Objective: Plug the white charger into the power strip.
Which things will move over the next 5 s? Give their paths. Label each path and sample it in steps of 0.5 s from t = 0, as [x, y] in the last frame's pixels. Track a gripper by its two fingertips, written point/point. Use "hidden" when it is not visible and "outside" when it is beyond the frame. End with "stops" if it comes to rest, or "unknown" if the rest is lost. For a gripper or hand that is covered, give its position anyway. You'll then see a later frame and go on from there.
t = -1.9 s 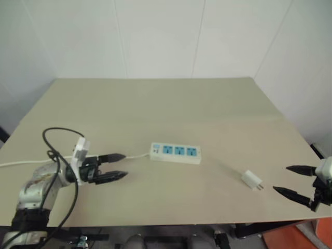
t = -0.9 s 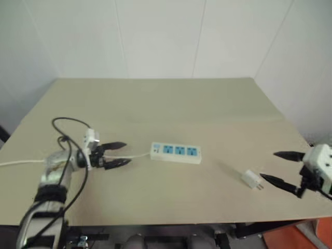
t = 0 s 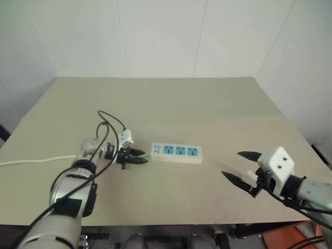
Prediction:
white power strip with blue sockets: [176, 153] [176, 153] [172, 159] [167, 165] [167, 167] [167, 167] [167, 167] [167, 167] [171, 171] [176, 176] [182, 182]
left gripper: [146, 153]/[148, 161] [145, 154]/[147, 158] [139, 160]/[143, 171] [133, 166]/[139, 184] [133, 150]/[140, 171] [145, 157]/[150, 177] [149, 160]/[153, 181] [149, 160]/[153, 178] [151, 163]/[156, 180] [156, 166]/[159, 185] [161, 170]/[163, 190]
right gripper: [237, 153]/[222, 171] [231, 151]/[215, 169] [227, 152]/[212, 169] [222, 153]/[209, 169] [223, 153]/[209, 169] [230, 152]/[214, 168] [235, 155]/[218, 171] [235, 155]/[218, 170] [238, 159]/[223, 173] [243, 167]/[232, 177] [248, 174]/[241, 181]

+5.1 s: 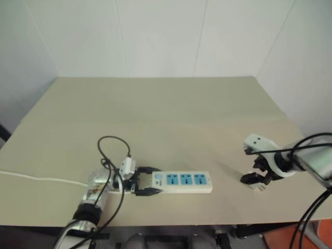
white power strip with blue sockets: [182, 182] [182, 182] [182, 182] [179, 181] [175, 179] [172, 179] [172, 179] [172, 179] [172, 179] [171, 180] [170, 181]
white charger: [254, 181] [250, 172] [247, 164] [210, 149] [171, 155] [165, 164] [164, 166] [162, 169] [163, 169] [162, 170] [161, 170]
left gripper: [161, 170]/[163, 190] [161, 171]/[163, 191] [160, 171]/[162, 192] [158, 170]/[161, 191] [155, 169]/[158, 189] [152, 169]/[155, 189] [152, 169]/[155, 189] [152, 169]/[155, 189] [152, 169]/[155, 189] [151, 170]/[155, 189] [149, 171]/[153, 190]
right gripper: [247, 174]/[240, 181] [243, 167]/[237, 172] [239, 160]/[234, 164] [205, 142]/[200, 149] [168, 146]/[165, 154] [162, 155]/[160, 164] [160, 157]/[159, 166] [159, 160]/[157, 169] [160, 160]/[159, 169] [159, 161]/[158, 170] [157, 163]/[156, 171]

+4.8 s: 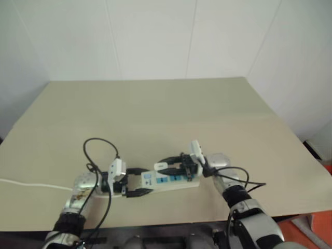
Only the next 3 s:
left gripper: [150, 171]/[154, 190] [149, 171]/[152, 190] [150, 171]/[153, 190] [144, 165]/[145, 187] [135, 163]/[135, 186] [126, 164]/[126, 187] [122, 164]/[122, 187]
right gripper: [158, 162]/[157, 171] [156, 163]/[155, 172] [158, 159]/[158, 178] [168, 157]/[169, 180] [192, 156]/[193, 179] [220, 154]/[221, 178] [236, 152]/[237, 177]

